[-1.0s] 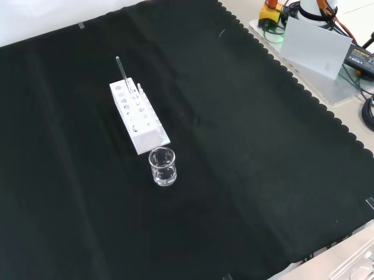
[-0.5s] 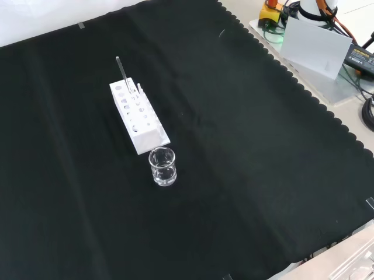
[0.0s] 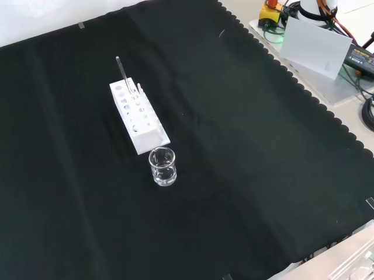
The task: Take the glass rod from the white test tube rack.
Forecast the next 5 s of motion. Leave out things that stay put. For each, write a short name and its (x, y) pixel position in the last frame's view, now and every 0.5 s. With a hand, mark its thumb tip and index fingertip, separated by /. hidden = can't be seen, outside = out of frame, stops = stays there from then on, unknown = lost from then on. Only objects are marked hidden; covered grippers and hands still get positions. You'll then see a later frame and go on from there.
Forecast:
white and black robot hand: outside outside outside outside outside outside outside outside (144, 25)/(101, 24) (143, 28)/(101, 27) (142, 40)/(102, 39)

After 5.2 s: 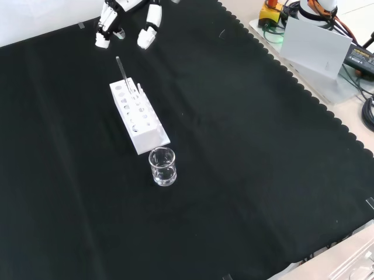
clear glass rod: (127, 83) (127, 83) (127, 83) (127, 83) (127, 83) (127, 83) (128, 83) (129, 82) (126, 69) (130, 55) (134, 41)
white and black robot hand: (143, 46)/(102, 46) (136, 50)/(99, 48) (130, 55)/(96, 51) (124, 59)/(93, 53) (128, 60)/(100, 57) (132, 61)/(107, 61) (130, 60)/(112, 61) (126, 59)/(117, 61) (124, 45)/(114, 45) (130, 25)/(120, 25) (136, 5)/(125, 5)

